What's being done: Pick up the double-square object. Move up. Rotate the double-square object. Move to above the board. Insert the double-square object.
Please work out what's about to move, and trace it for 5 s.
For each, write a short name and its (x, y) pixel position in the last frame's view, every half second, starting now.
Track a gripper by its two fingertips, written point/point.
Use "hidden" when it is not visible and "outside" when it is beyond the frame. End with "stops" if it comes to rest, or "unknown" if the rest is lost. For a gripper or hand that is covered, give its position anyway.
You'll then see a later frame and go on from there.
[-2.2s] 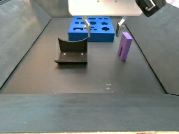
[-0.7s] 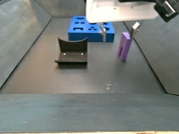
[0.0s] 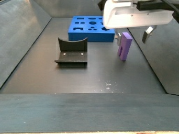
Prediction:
purple double-square object: (125, 46) (125, 46) (128, 46) (132, 46) (133, 45) (131, 42) (127, 33) (125, 21) (126, 9) (127, 2) (127, 2)
gripper: (120, 44)/(142, 42) (122, 46)/(142, 44) (128, 46)/(136, 45) (128, 46)/(136, 45) (129, 46)/(137, 45) (127, 42)/(136, 42) (122, 32)/(131, 32) (119, 18)/(130, 18) (120, 3)/(131, 3) outside outside

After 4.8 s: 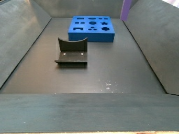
purple double-square object: (127, 2) (127, 2) (128, 1) (128, 1) (129, 1) (130, 2) (128, 15) (124, 29) (122, 37) (119, 45) (119, 45)
gripper: outside outside outside outside outside outside/(130, 2) (123, 15)/(126, 19) (120, 26)/(123, 31) (118, 35)/(121, 40) (116, 38)/(121, 49) (117, 29)/(123, 39)

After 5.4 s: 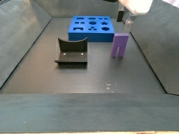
purple double-square object: (119, 45) (119, 45) (119, 45) (119, 45) (119, 45) (119, 45) (119, 45) (121, 43) (129, 36) (137, 29) (146, 16)
gripper: (119, 22)/(126, 31) (116, 23)/(130, 32) (113, 24)/(132, 31) (111, 25)/(133, 30) (111, 26)/(133, 28) (111, 31)/(132, 32) (110, 40)/(129, 41) (116, 43)/(124, 44) (125, 36)/(134, 37) (133, 26)/(143, 27) (140, 14)/(151, 15)

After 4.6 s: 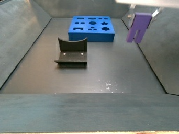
purple double-square object: (139, 27) (148, 13) (156, 1) hidden hidden hidden hidden hidden hidden hidden (80, 6)
gripper: (134, 25)/(144, 26) (142, 11)/(153, 12) outside outside outside outside outside outside outside outside (77, 4)/(84, 5)

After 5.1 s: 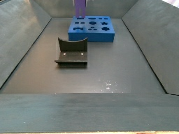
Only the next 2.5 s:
purple double-square object: (80, 6) (82, 12) (79, 13) (79, 13) (79, 14) (80, 19)
gripper: (77, 6)/(84, 7) (78, 11)/(85, 11) (76, 12)/(83, 12) (75, 12)/(82, 13) (76, 13)/(83, 13) (77, 15)/(84, 15)

